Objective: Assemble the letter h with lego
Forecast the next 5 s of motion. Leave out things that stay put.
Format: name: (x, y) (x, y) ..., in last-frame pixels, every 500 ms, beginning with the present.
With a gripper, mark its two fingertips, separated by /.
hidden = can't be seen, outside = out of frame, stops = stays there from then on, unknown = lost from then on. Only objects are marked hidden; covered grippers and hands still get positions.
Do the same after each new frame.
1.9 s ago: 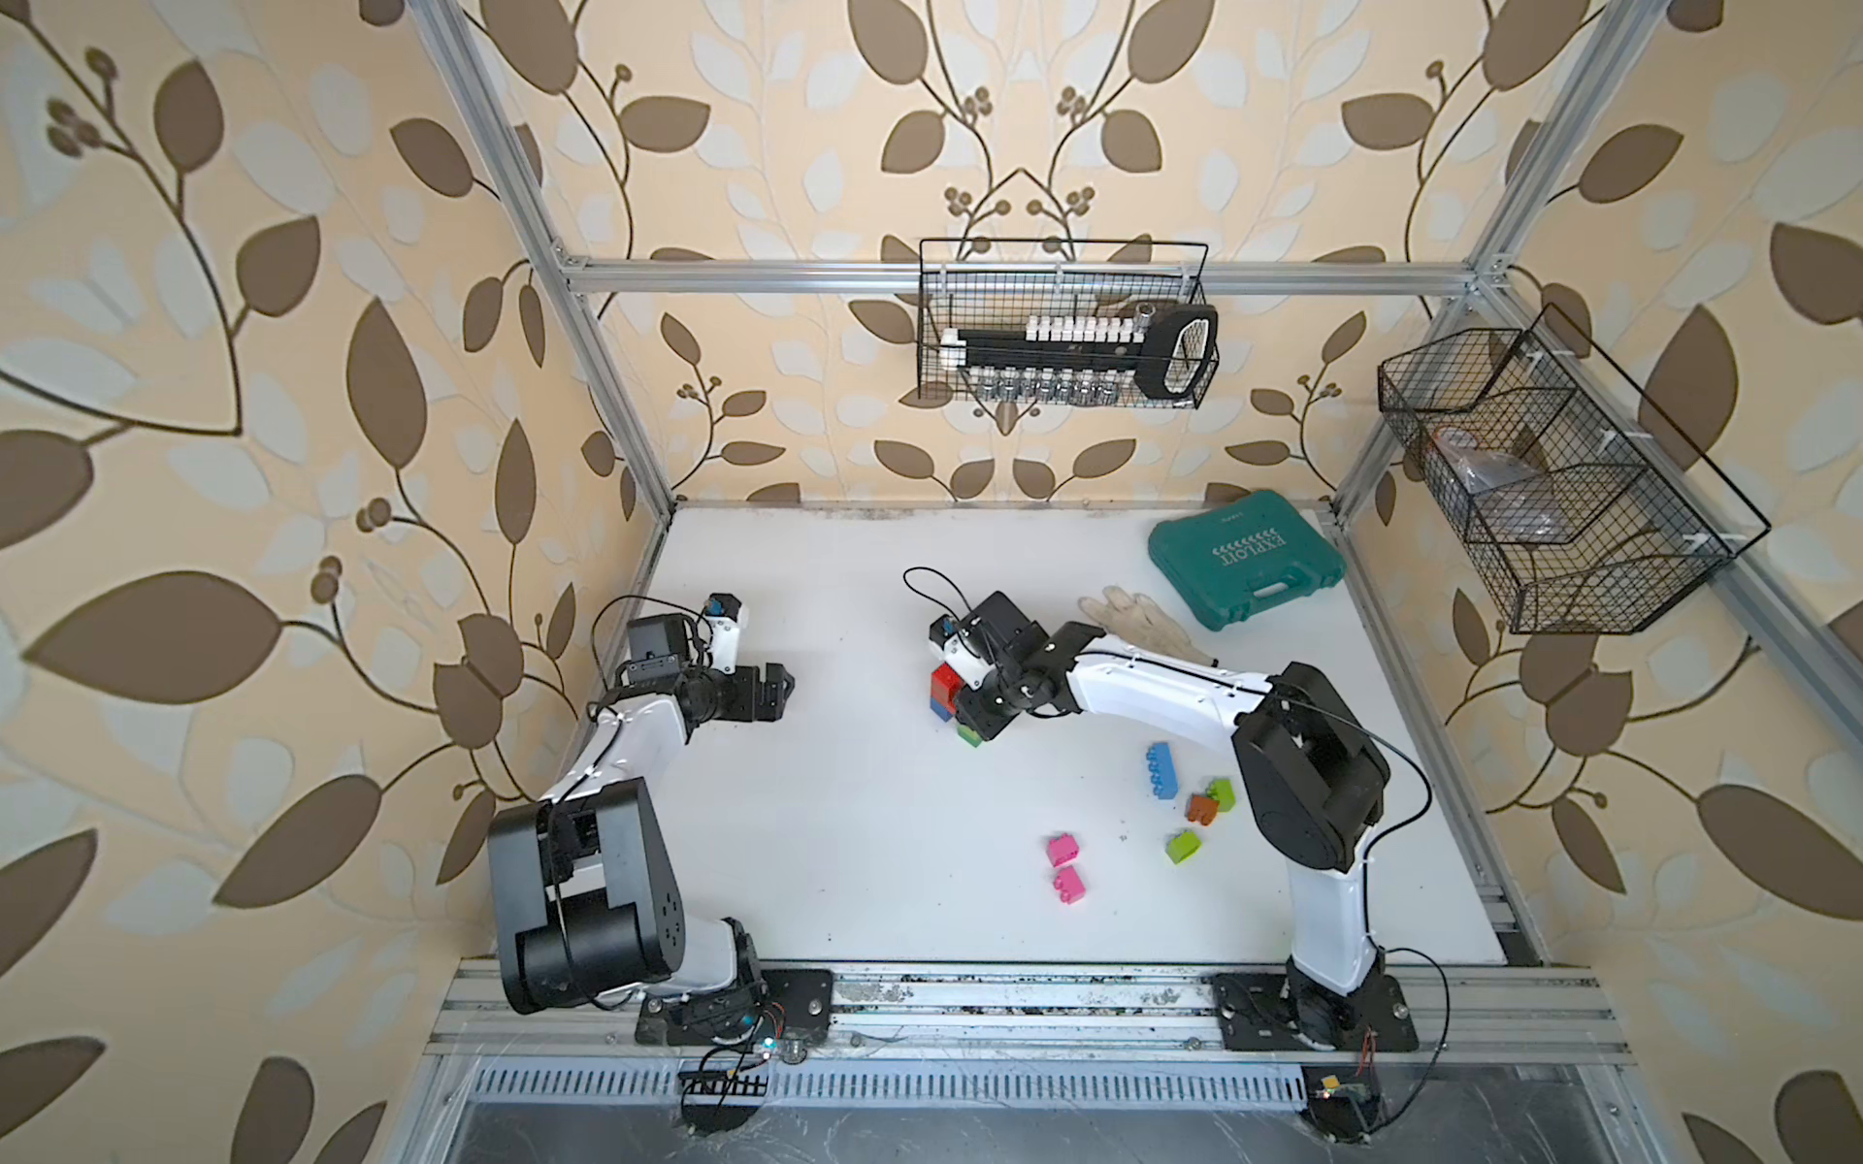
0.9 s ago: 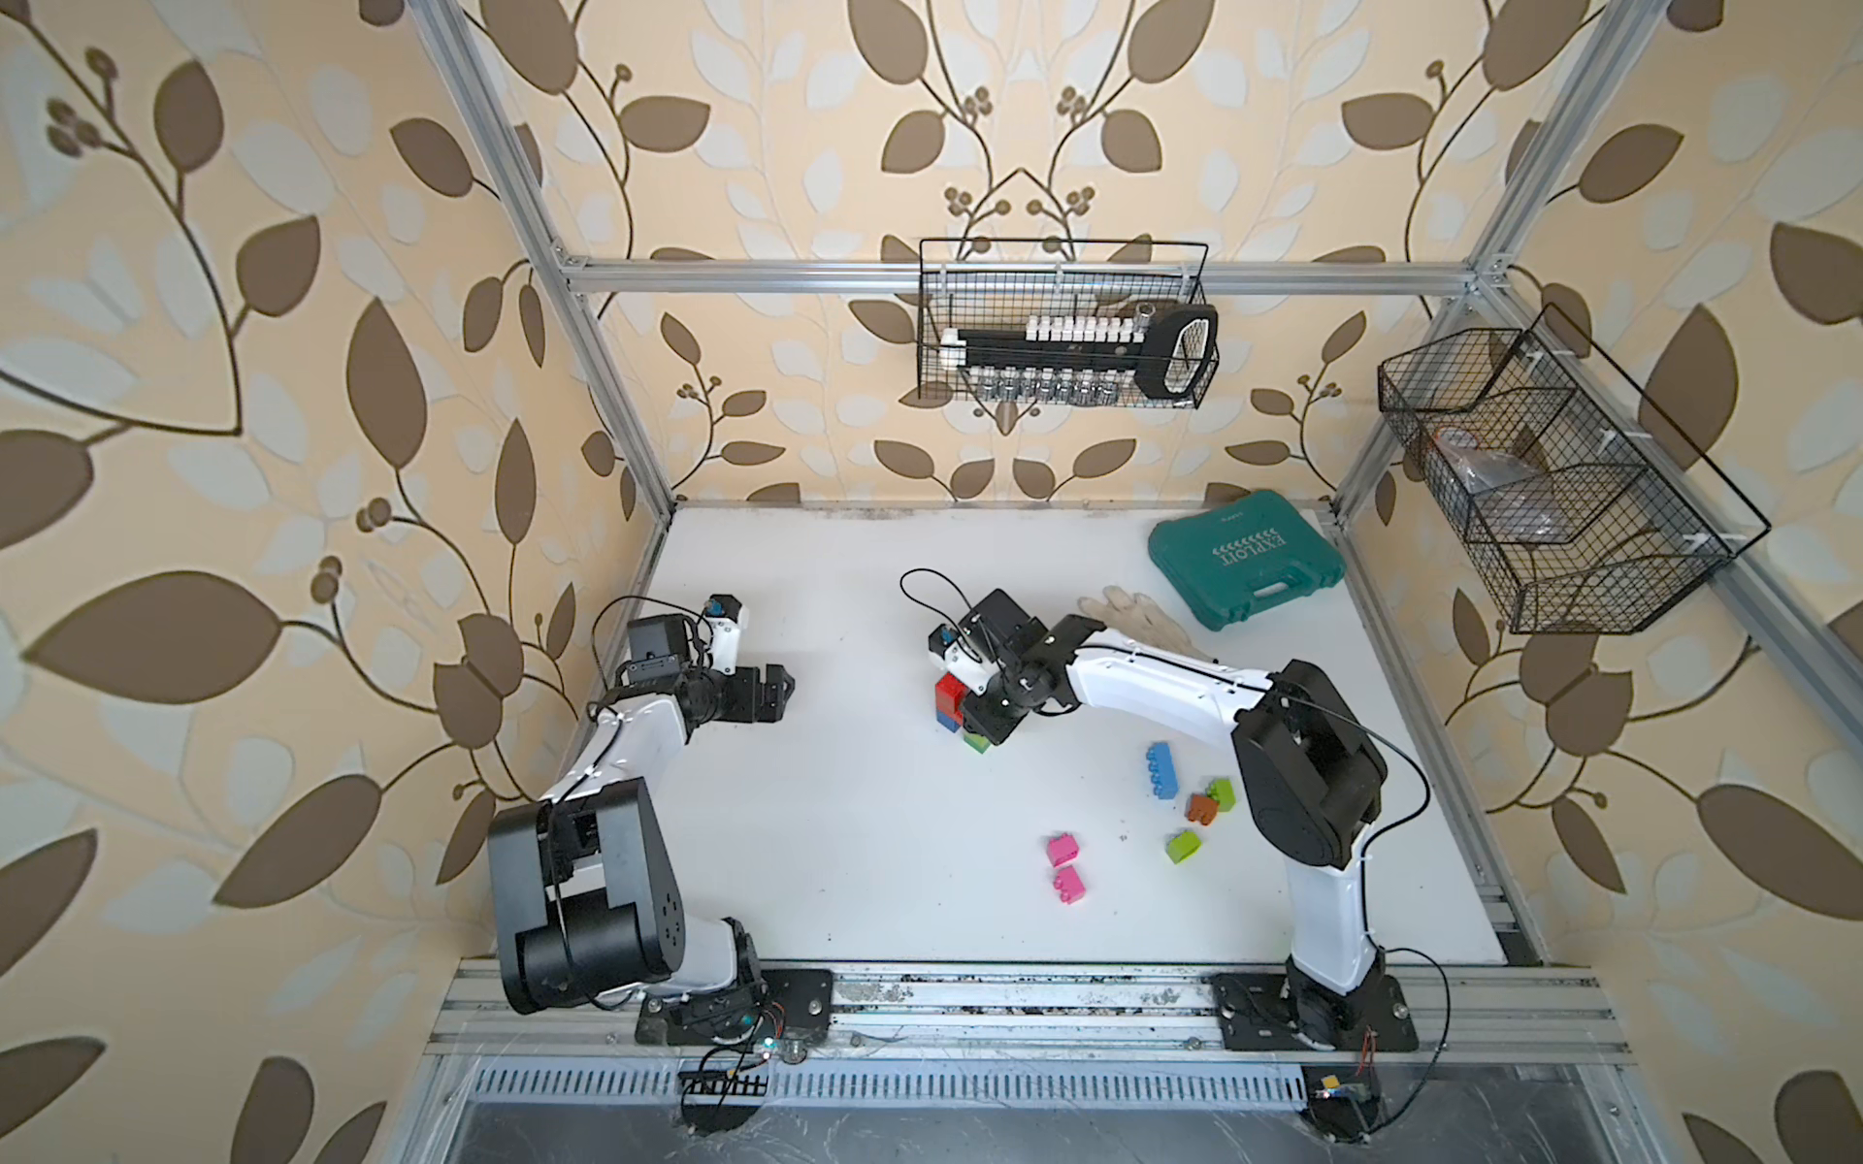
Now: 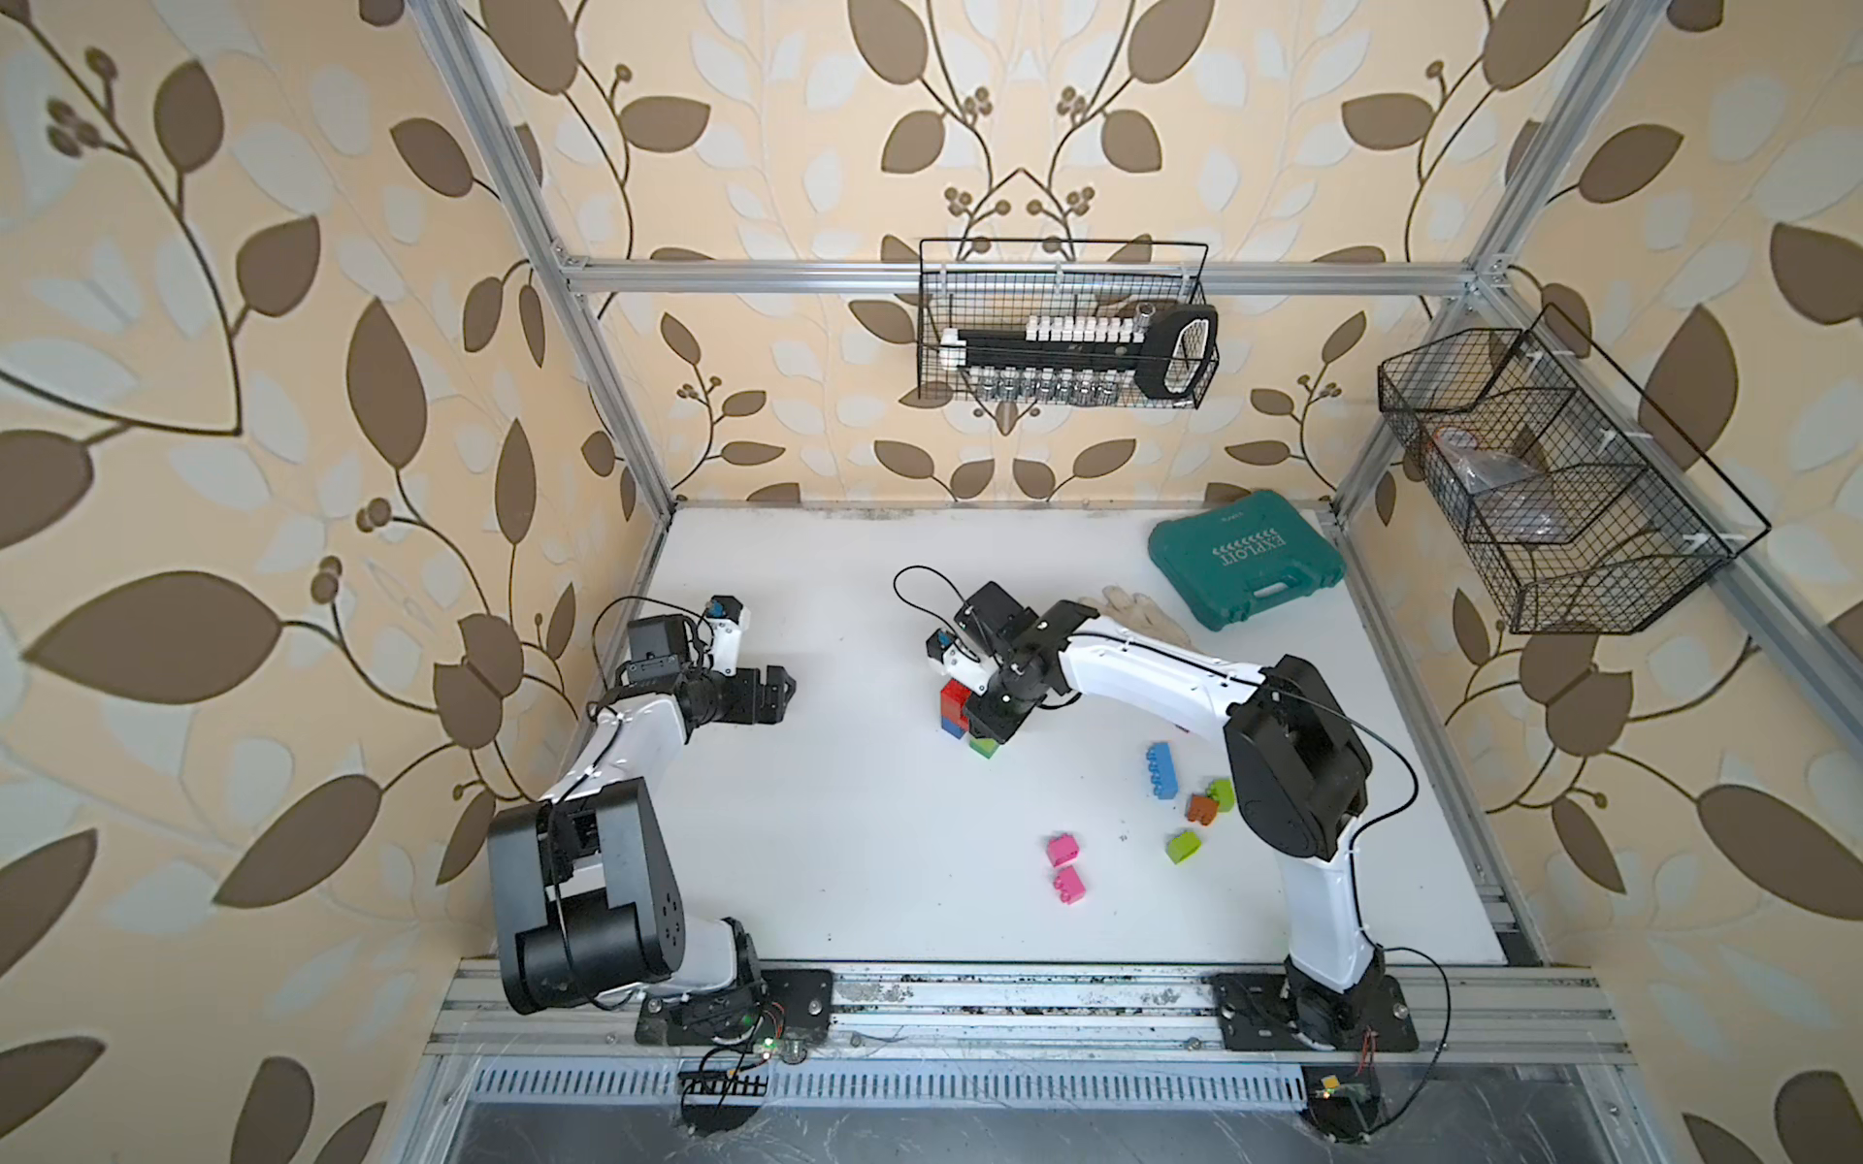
red, blue and green lego assembly: (969, 719) (918, 748) (886, 819) stops
pink lego brick: (1068, 882) (1068, 882) (1068, 882) (1068, 882) (1068, 882) (1068, 882) (1057, 865) (1028, 822) (998, 779) (987, 762) (987, 762)
robot's left gripper: (727, 682)/(791, 686) (728, 682)/(793, 687) (729, 684)/(793, 689) (729, 685)/(794, 690) (729, 683)/(793, 688) (729, 686)/(793, 689) (729, 686)/(793, 689) (737, 682)/(799, 689) (752, 674)/(810, 688) (757, 676)/(815, 693) (801, 687)/(851, 719)
robot's right gripper: (978, 731)/(988, 719) (923, 754)/(931, 749) (898, 816)/(905, 816) (911, 802)/(924, 803) (983, 780)/(1006, 769) (1045, 861)/(1082, 836) (1062, 889)/(1076, 882) (1010, 794)/(1019, 794) (975, 762)/(988, 767) (1024, 761)/(1049, 764) (1149, 799)/(1191, 797)

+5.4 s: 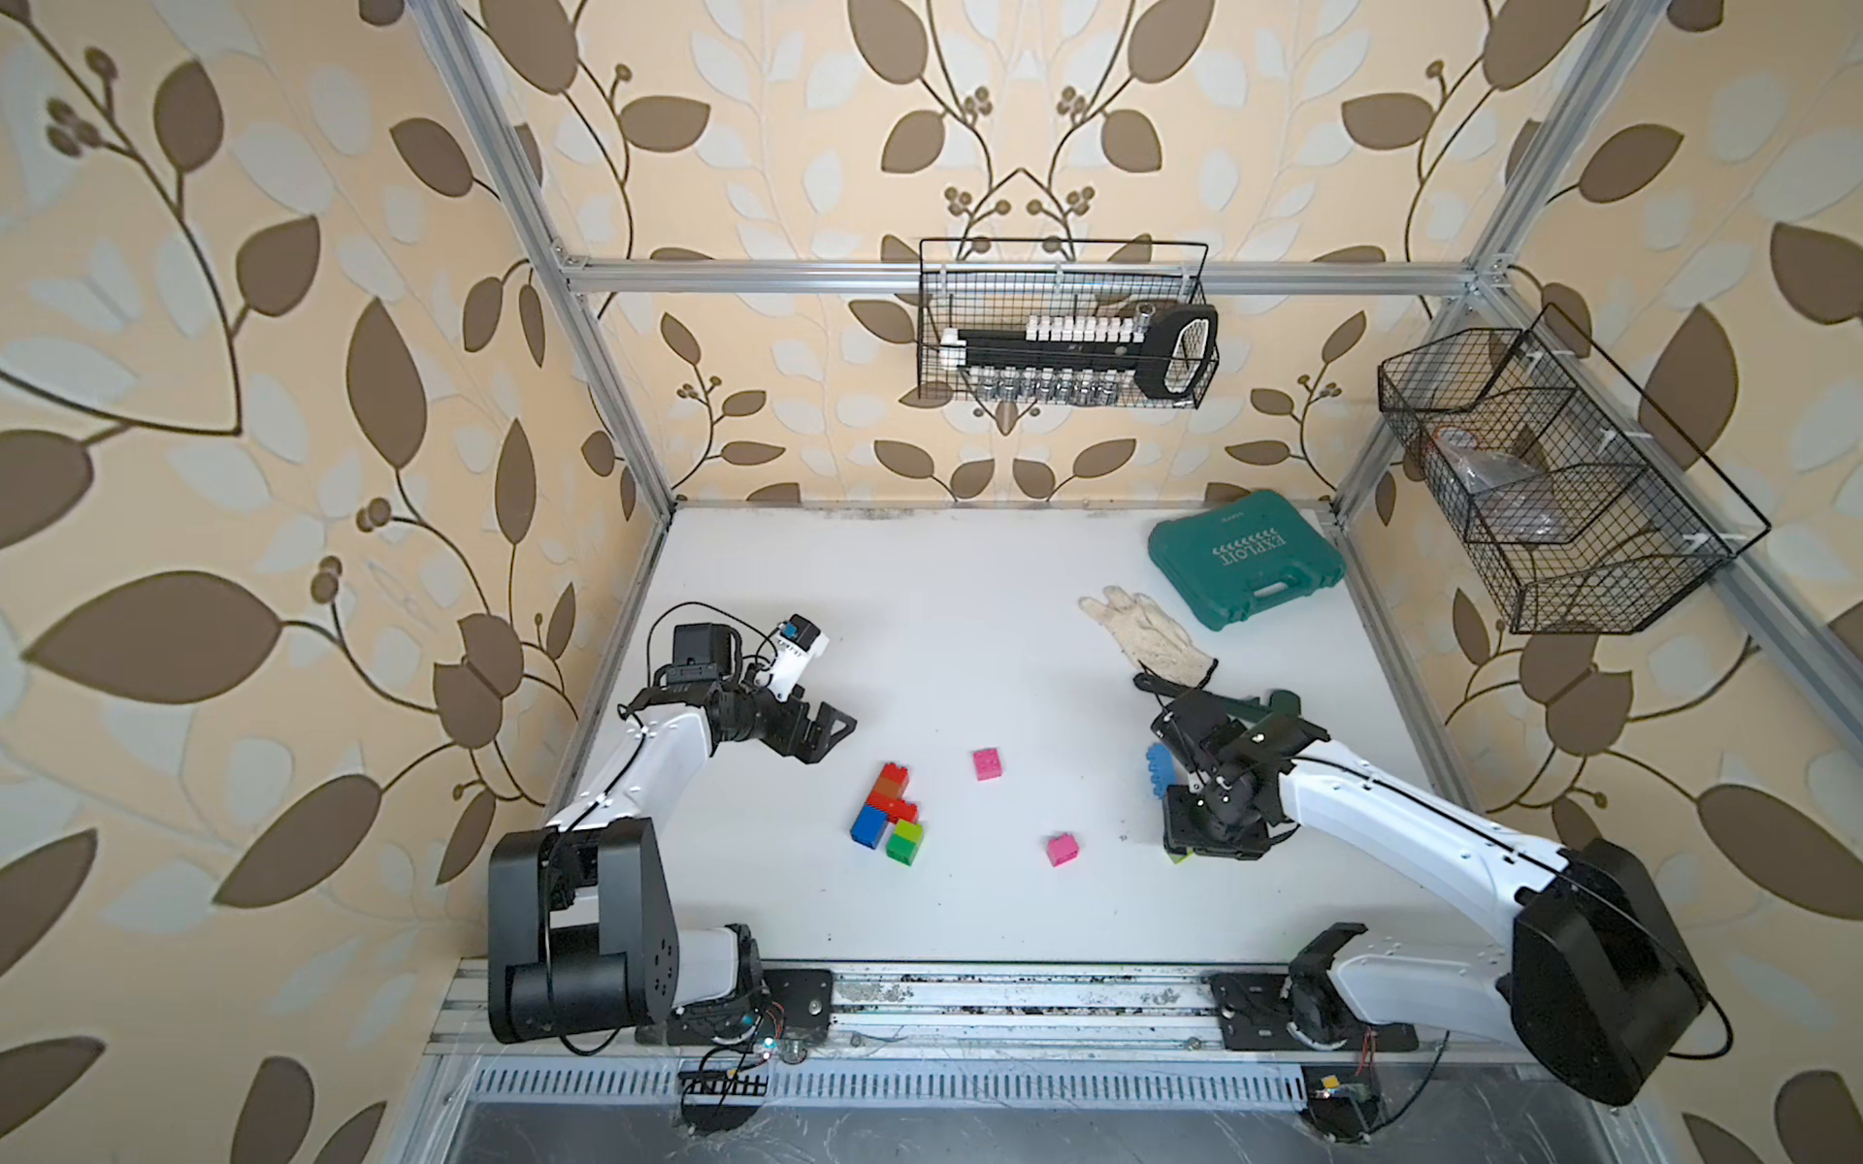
lime green lego brick: (1182, 844) (1179, 844) hidden (1137, 844) (1132, 844) hidden hidden hidden hidden hidden hidden
robot's left gripper: (802, 694)/(852, 725) (804, 697)/(853, 729) (807, 698)/(856, 729) (808, 699)/(856, 729) (845, 676)/(889, 707) (841, 669)/(890, 683) (822, 669)/(877, 687) (809, 677)/(866, 700) (750, 693)/(813, 706) stops
robot's right gripper: (1170, 844)/(1214, 848) (1150, 845)/(1183, 844) (1132, 860)/(1164, 858) (1120, 837)/(1150, 840) (1102, 823)/(1123, 821) (1020, 723)/(1037, 716) (1009, 753)/(1032, 741) (1005, 725)/(1038, 711) (1021, 763)/(1053, 751) (1020, 751)/(1038, 745) (994, 766)/(1012, 762)

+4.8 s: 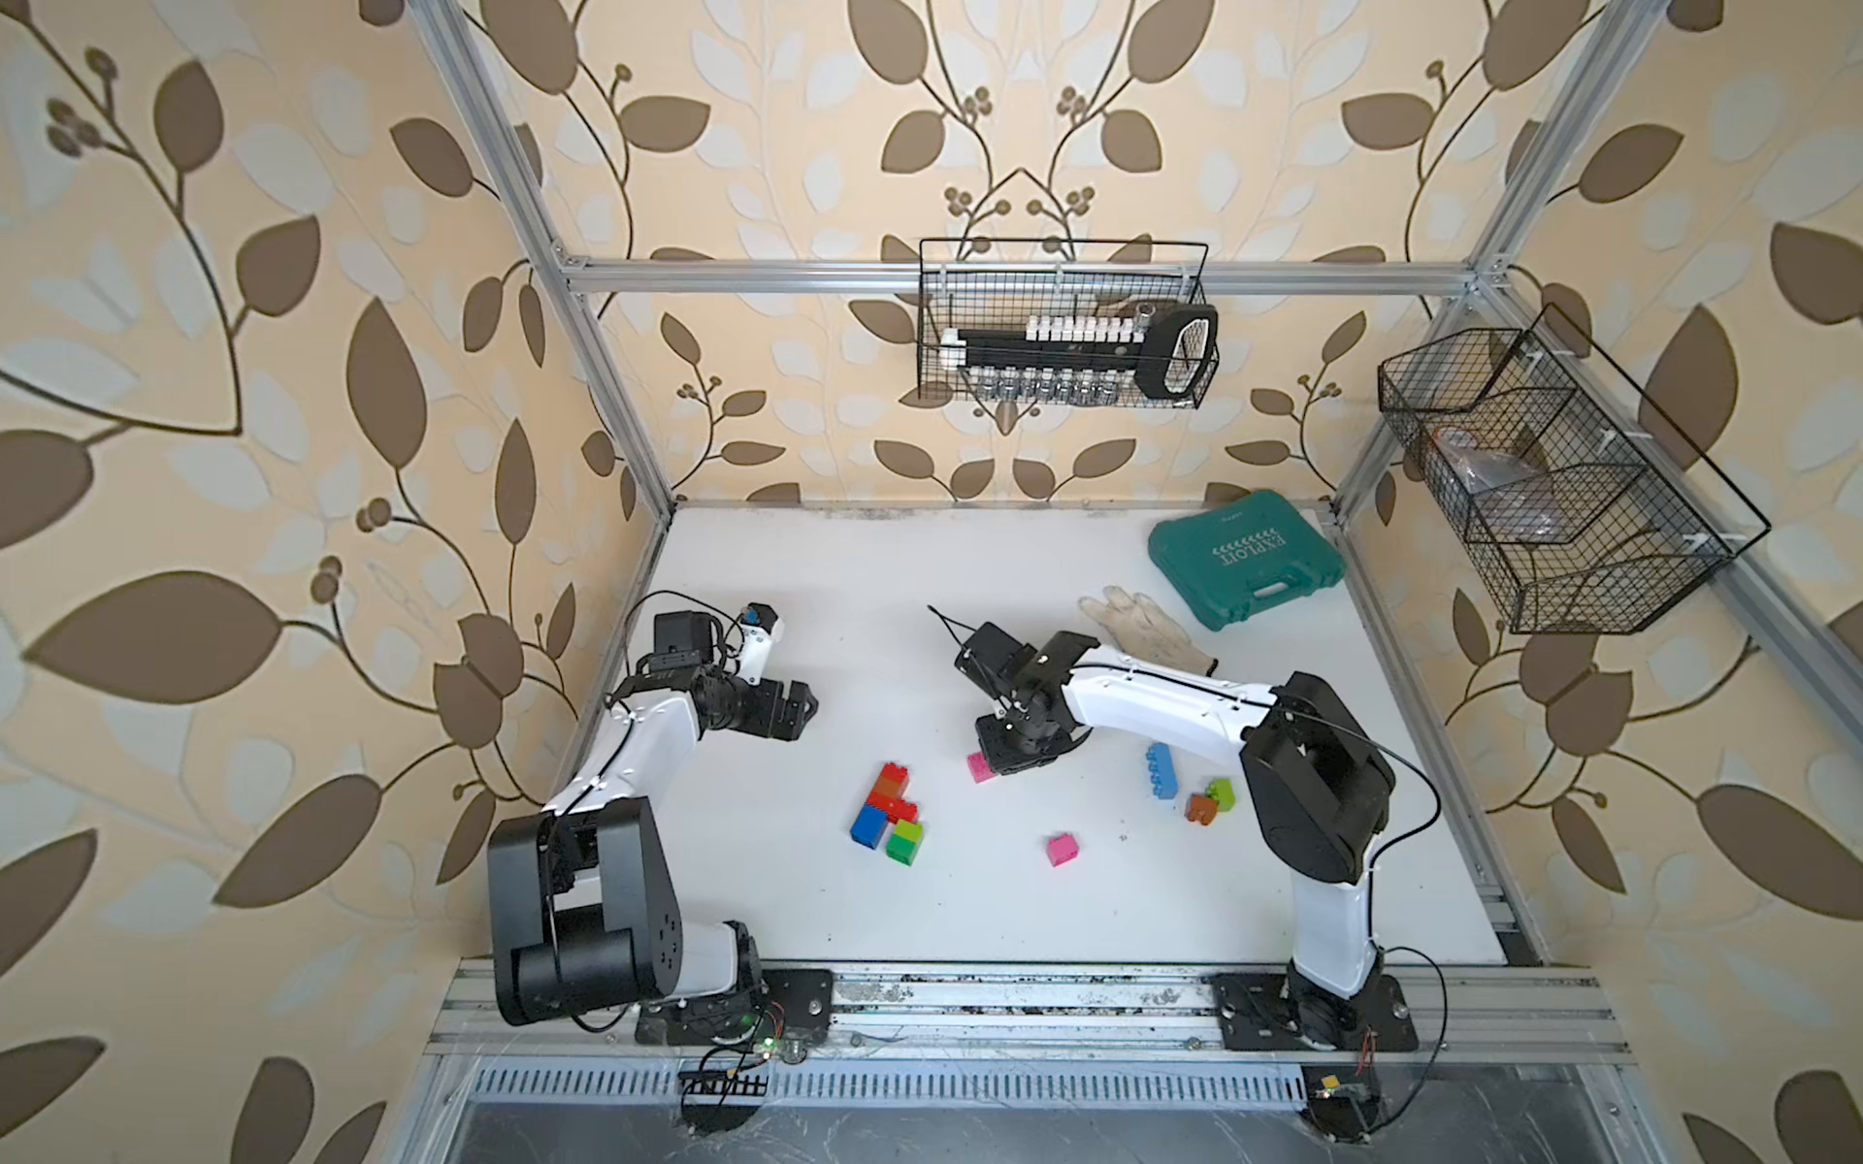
pink lego brick: (981, 765) (981, 765) (981, 765) (981, 765) (981, 765) (1000, 762) (1019, 760) (1019, 760) (1019, 760) (1019, 760) hidden
lime green lego brick: (1220, 792) (1220, 792) hidden hidden hidden (1220, 792) (1220, 792) (1220, 792) (1220, 792) hidden (990, 803)
robot's right gripper: (1001, 764)/(1018, 759) (977, 753)/(994, 749) (979, 763)/(996, 759) (973, 770)/(990, 765) (977, 773)/(993, 767) (998, 764)/(1018, 760) (1066, 720)/(1102, 720) (1206, 781)/(1245, 795) (1207, 787)/(1220, 791) (1109, 743)/(1121, 745) (982, 798)/(992, 799)

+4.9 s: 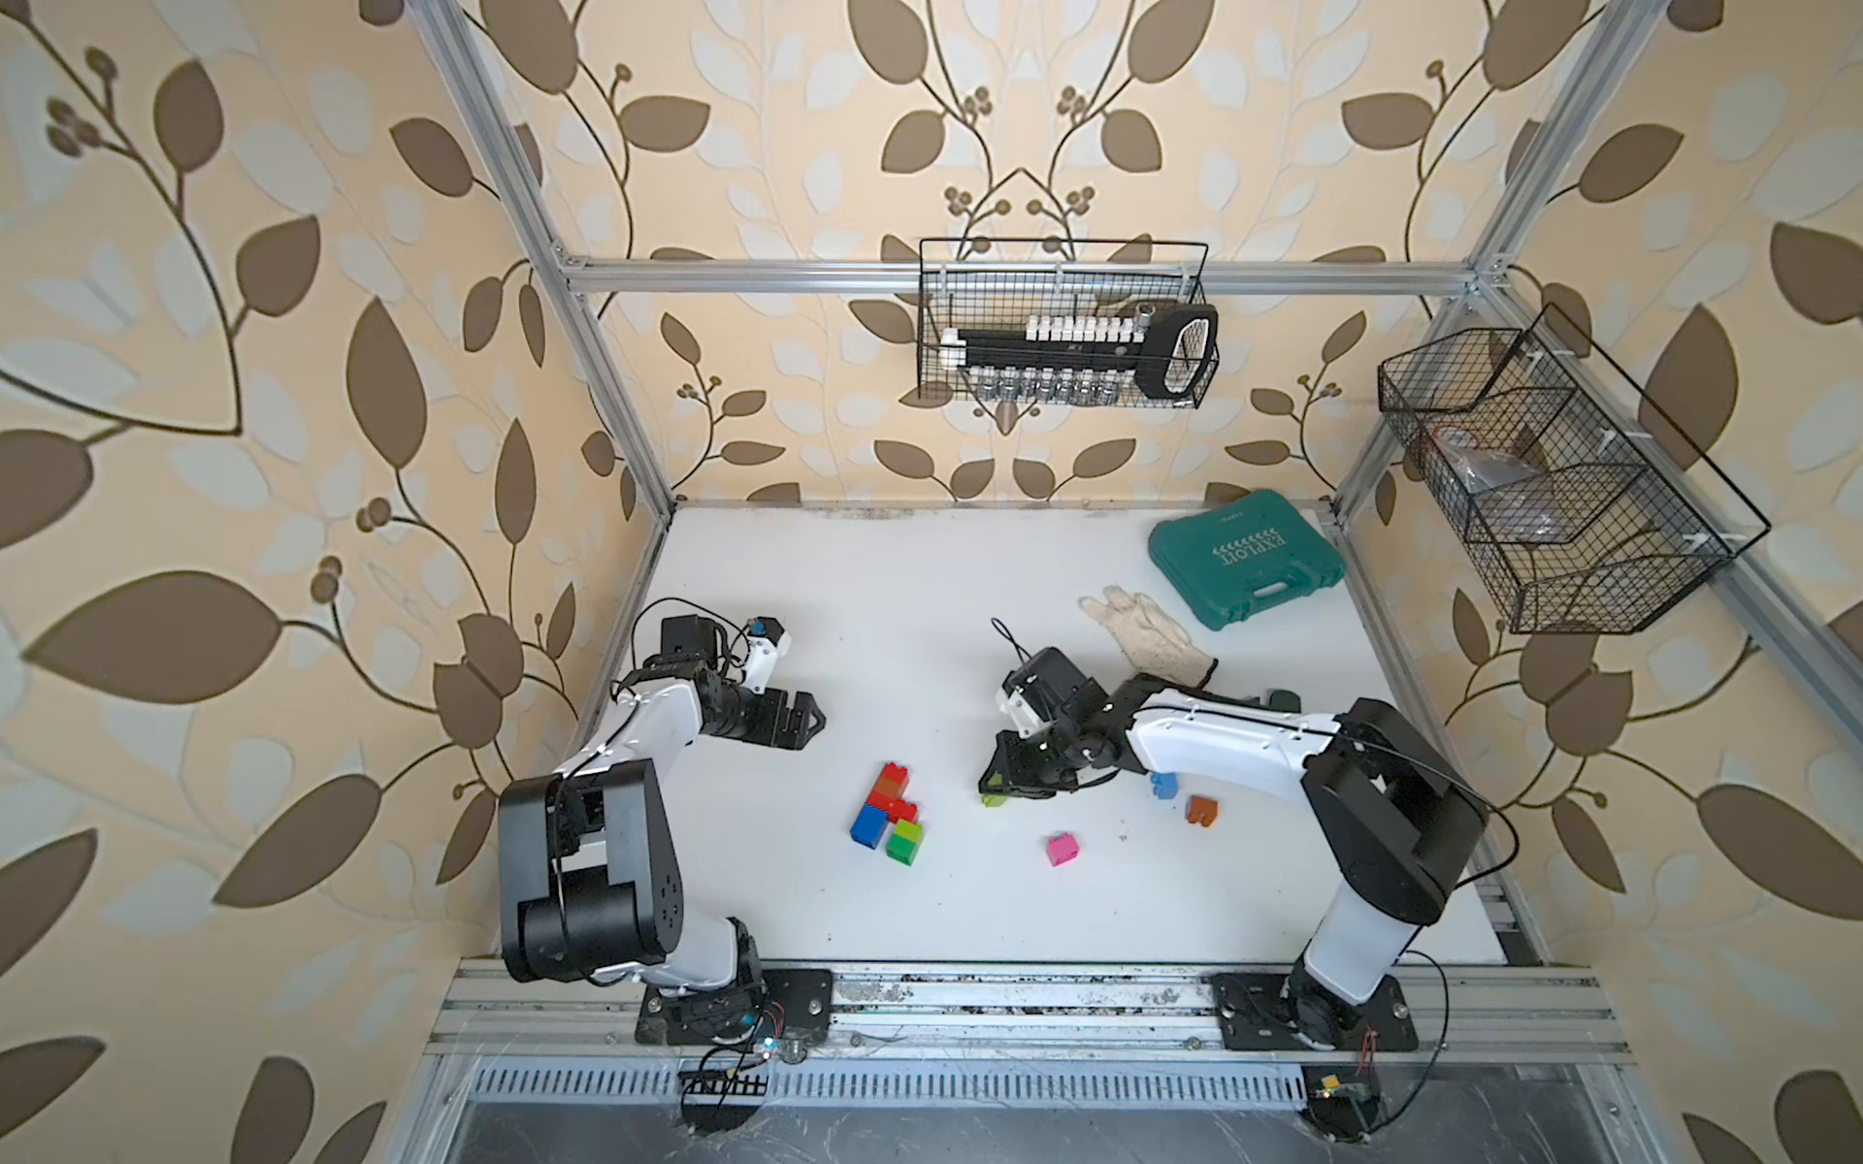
lime green lego brick: (993, 794) (1011, 805) (1001, 808) (986, 804) (981, 780) (976, 756) (966, 762) (975, 794) hidden (972, 786) (972, 786)
robot's left gripper: (761, 714)/(820, 723) (761, 714)/(821, 723) (777, 710)/(832, 722) (894, 686)/(911, 751) (949, 726)/(952, 782) (968, 748)/(968, 773) (964, 749)/(965, 773) (978, 784)/(977, 809) (963, 747)/(969, 790) (929, 718)/(949, 757) (929, 712)/(958, 722)
robot's right gripper: (985, 788)/(996, 788) (998, 802)/(1016, 805) (1011, 799)/(1025, 802) (973, 792)/(985, 798) (956, 763)/(966, 769) (953, 755)/(964, 763) (1016, 757)/(1037, 770) (1109, 816)/(1146, 819) (1061, 863)/(1103, 850) (1049, 856)/(1076, 844) (1023, 821)/(1039, 810)

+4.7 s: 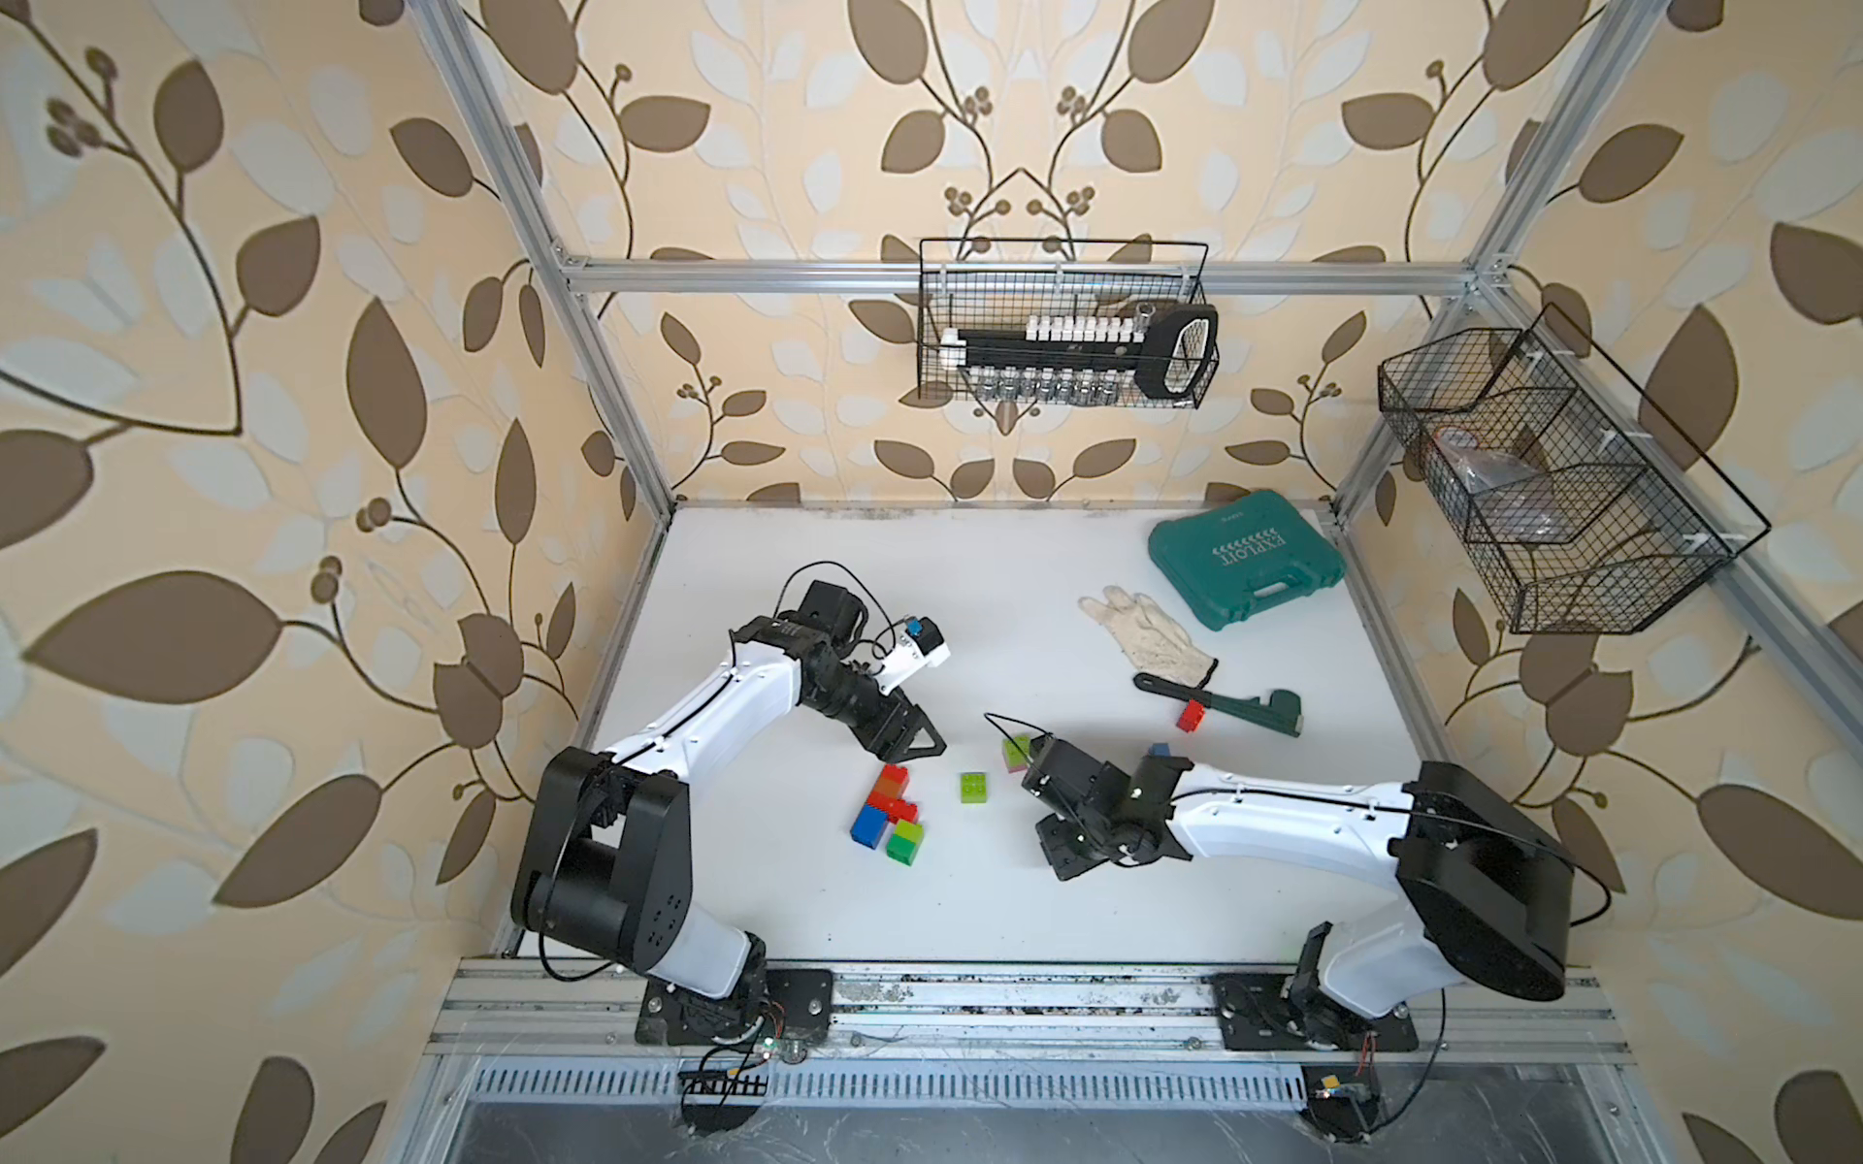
robot's left gripper: (917, 720)/(943, 750) (942, 725)/(970, 724) (980, 759)/(1008, 760) (992, 758)/(1004, 760) (979, 759)/(992, 765) (975, 769)/(978, 789) (970, 765)/(970, 786) (972, 768)/(972, 789) (972, 771)/(972, 793) (971, 769)/(973, 803) (956, 718)/(968, 757)
robot's right gripper: (1050, 849)/(1068, 840) (999, 790)/(1015, 776) (984, 762)/(999, 746) (985, 760)/(1000, 743) (1012, 798)/(1055, 754) (1052, 824)/(1113, 786) (1052, 843)/(1112, 810) (1052, 840)/(1113, 808) (1080, 821)/(1147, 805) (1170, 717)/(1227, 744) (1167, 705)/(1203, 720)

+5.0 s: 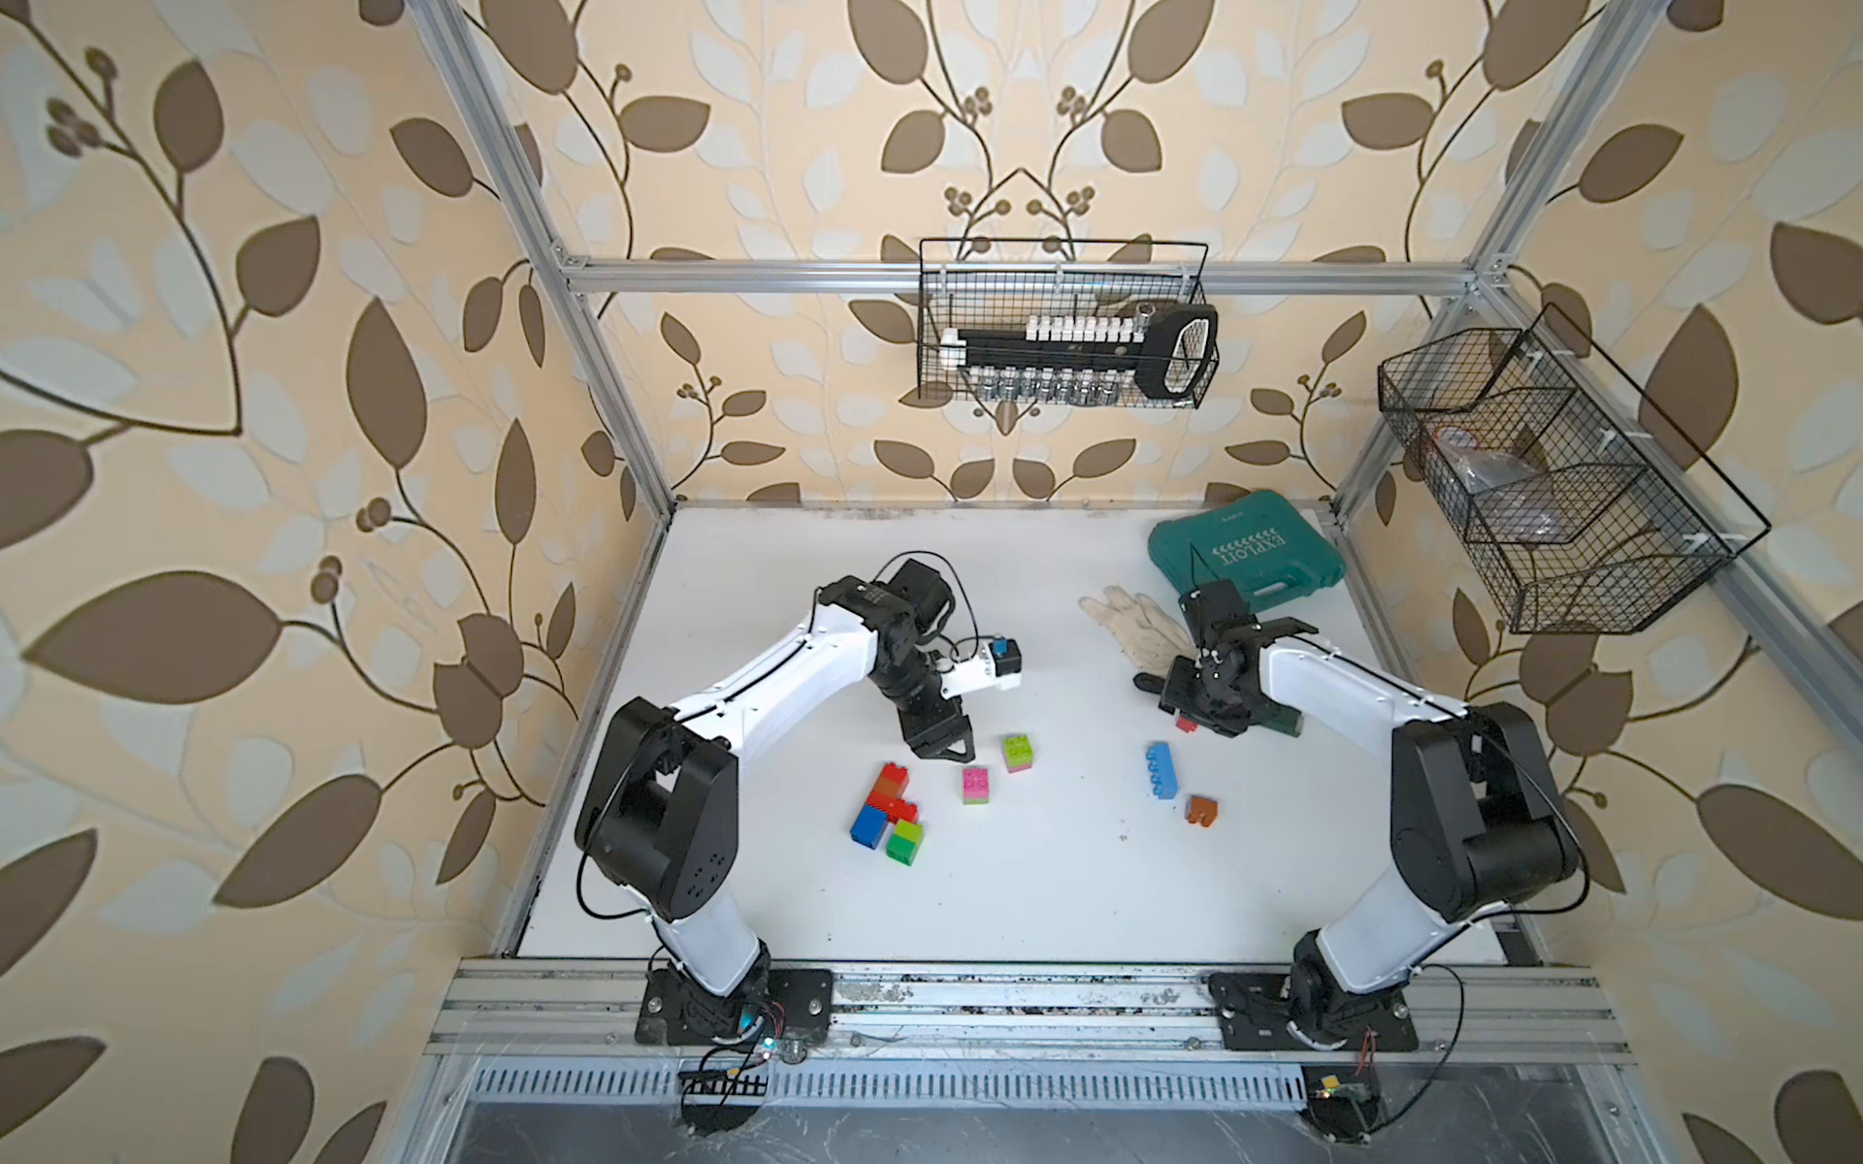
small red lego brick: (1188, 716) hidden hidden hidden (1106, 809) stops
robot's left gripper: (956, 718)/(968, 757) (858, 712)/(885, 740) (790, 694)/(824, 703) (790, 692)/(825, 701) (790, 693)/(825, 701) (868, 701)/(898, 734) (1046, 750)/(1041, 812) (1095, 778)/(1085, 830) (1094, 797)/(1090, 820) (1090, 766)/(1090, 786) (1097, 776)/(1096, 796)
robot's right gripper: (1167, 705)/(1203, 720) (1185, 706)/(1195, 708) (1103, 733)/(1114, 729) (1128, 789)/(1140, 785) (1069, 802)/(1102, 791) (1102, 783)/(1143, 792) (1176, 747)/(1216, 776) (1176, 762)/(1212, 794) (1161, 776)/(1193, 808) (1109, 791)/(1131, 819) (1090, 781)/(1103, 801)

